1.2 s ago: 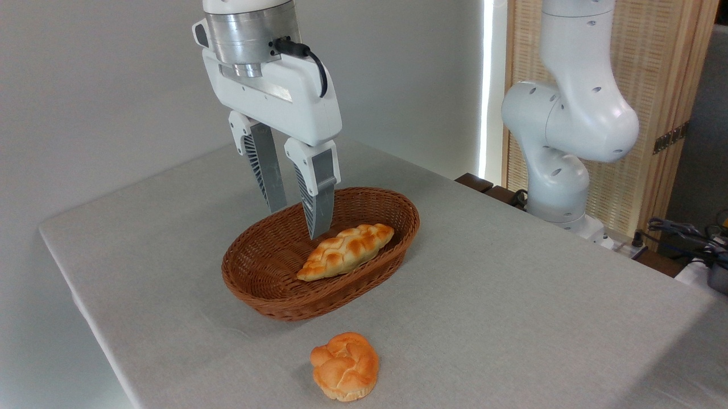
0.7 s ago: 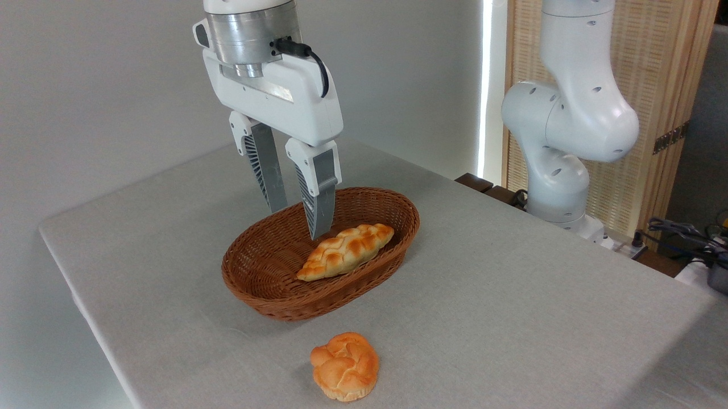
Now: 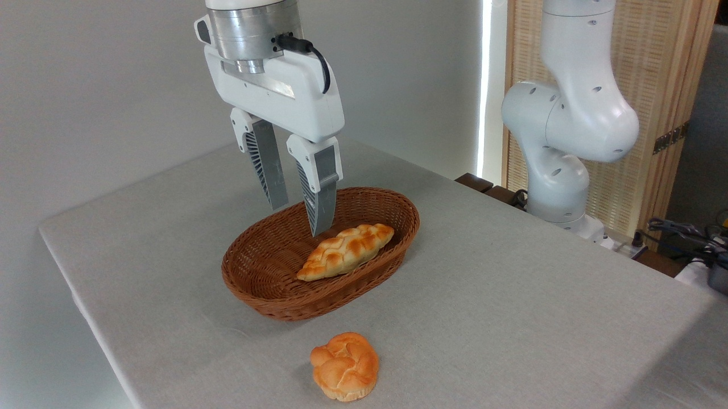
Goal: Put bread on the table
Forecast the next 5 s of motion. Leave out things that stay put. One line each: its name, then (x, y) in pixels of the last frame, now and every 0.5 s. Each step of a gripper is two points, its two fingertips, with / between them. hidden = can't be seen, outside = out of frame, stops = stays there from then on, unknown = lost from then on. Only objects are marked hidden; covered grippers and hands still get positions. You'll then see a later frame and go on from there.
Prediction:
long braided bread: (345, 251) (345, 251) (345, 251) (345, 251) (345, 251) (345, 251) (345, 252) (337, 252) (355, 237) (433, 267) (462, 300)
gripper: (280, 208)/(321, 234) (305, 211)/(340, 237) (326, 215)/(356, 241) (332, 225)/(360, 251) (337, 234)/(365, 262) (339, 240)/(365, 269) (342, 246)/(362, 268) (337, 246)/(353, 264) (354, 229)/(371, 247) (430, 257)/(452, 277) (449, 275)/(486, 305)

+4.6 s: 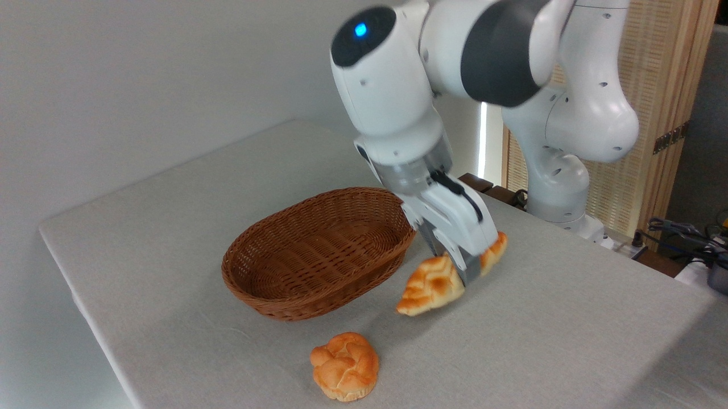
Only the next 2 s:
long braided bread: (452, 275) (465, 306) (468, 313) stops
gripper: (448, 265)/(471, 285) (449, 278)/(490, 310) (392, 242)/(434, 275) (313, 187)/(355, 219) (278, 179)/(317, 208)

